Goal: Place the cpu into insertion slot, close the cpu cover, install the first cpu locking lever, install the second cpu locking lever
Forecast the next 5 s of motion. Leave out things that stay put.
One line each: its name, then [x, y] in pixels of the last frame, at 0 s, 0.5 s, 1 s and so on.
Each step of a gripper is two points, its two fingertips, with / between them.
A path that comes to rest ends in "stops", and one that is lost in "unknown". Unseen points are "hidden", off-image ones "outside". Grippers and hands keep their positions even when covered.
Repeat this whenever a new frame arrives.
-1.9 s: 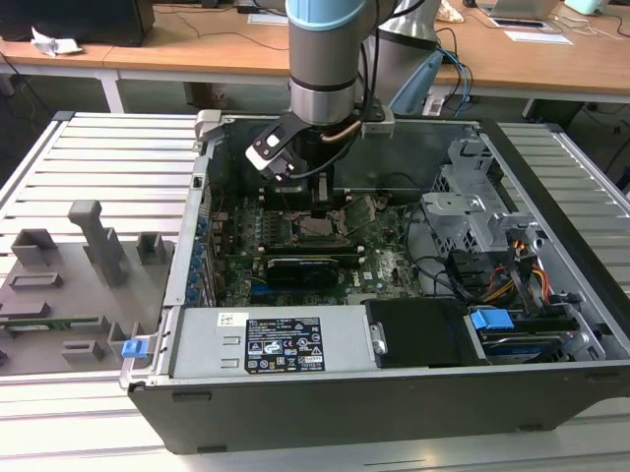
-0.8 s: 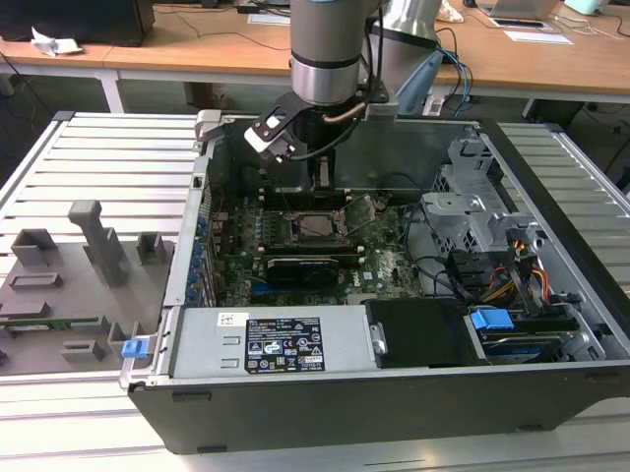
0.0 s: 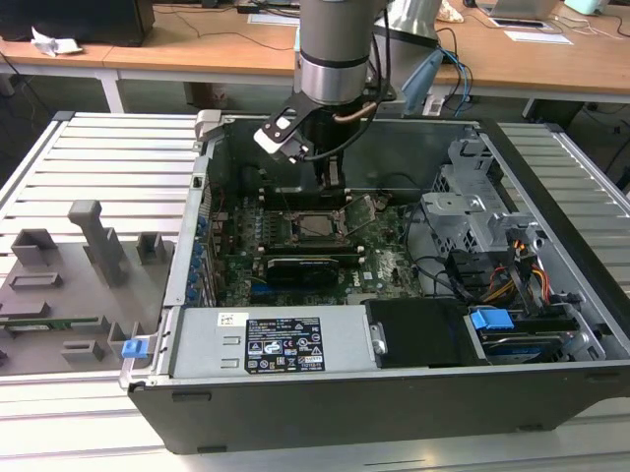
gripper: [327, 206]/[327, 205] [349, 201]/[349, 201] [355, 201]/[355, 201] [364, 201]/[364, 201] [369, 202]/[369, 202] [373, 202]/[373, 202] [377, 202]/[377, 201] [379, 202]/[379, 202] [382, 203]/[382, 202] stops

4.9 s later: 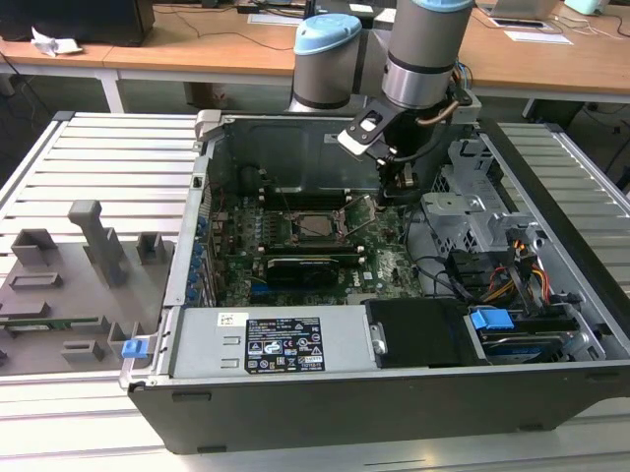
metal CPU socket cover: [357, 214] [357, 214] [356, 214] [354, 212] [350, 210] [347, 210] [343, 209] [340, 208] [338, 208] [333, 212] [326, 218]
gripper: [385, 206]/[385, 205] [384, 207]/[384, 207] [381, 208]/[381, 207] [377, 208]/[377, 207] [371, 208]/[371, 207] [365, 208]/[365, 208] [360, 209]/[360, 208] [355, 209]/[355, 209] [350, 209]/[350, 209] [347, 210]/[347, 210] [342, 211]/[342, 210]

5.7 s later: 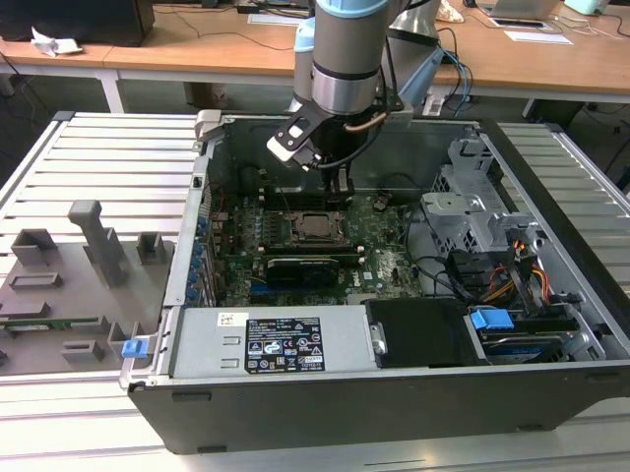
gripper: [330, 211]/[330, 210] [325, 211]/[325, 210] [322, 211]/[322, 210] [319, 211]/[319, 211] [319, 210]/[319, 209] [319, 205]/[319, 205] stops

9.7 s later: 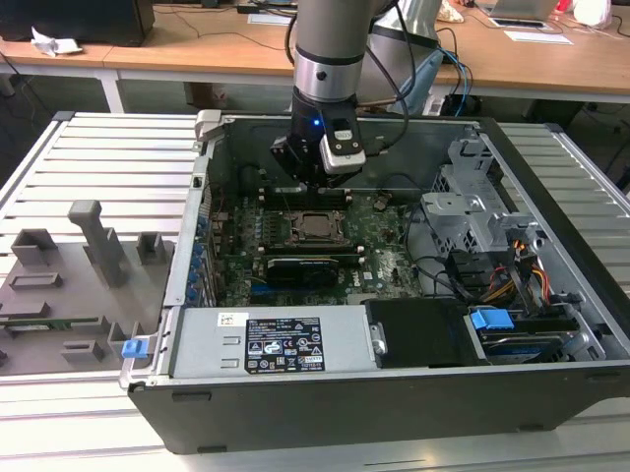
gripper: [312, 204]/[312, 204] [312, 204]/[311, 204] [305, 204]/[305, 204] [302, 205]/[302, 205] [303, 205]/[302, 205] [303, 205]/[302, 205] [302, 205]/[301, 205] [298, 206]/[298, 206] [290, 206]/[290, 206] [280, 203]/[279, 203] [274, 202]/[274, 202]

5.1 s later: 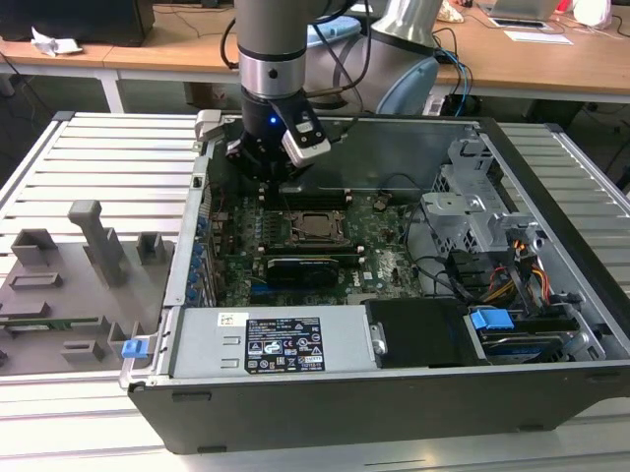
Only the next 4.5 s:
metal CPU locking lever: [285, 201] [285, 201] [285, 201] [286, 200] [288, 200] [297, 201] [307, 203] stops
gripper: [273, 201]/[273, 201] [270, 197]/[270, 197] [270, 192]/[270, 192] [272, 192]/[272, 192] [278, 192]/[278, 192] [288, 192]/[287, 192] [300, 193]/[299, 193] [301, 193]/[300, 193] stops

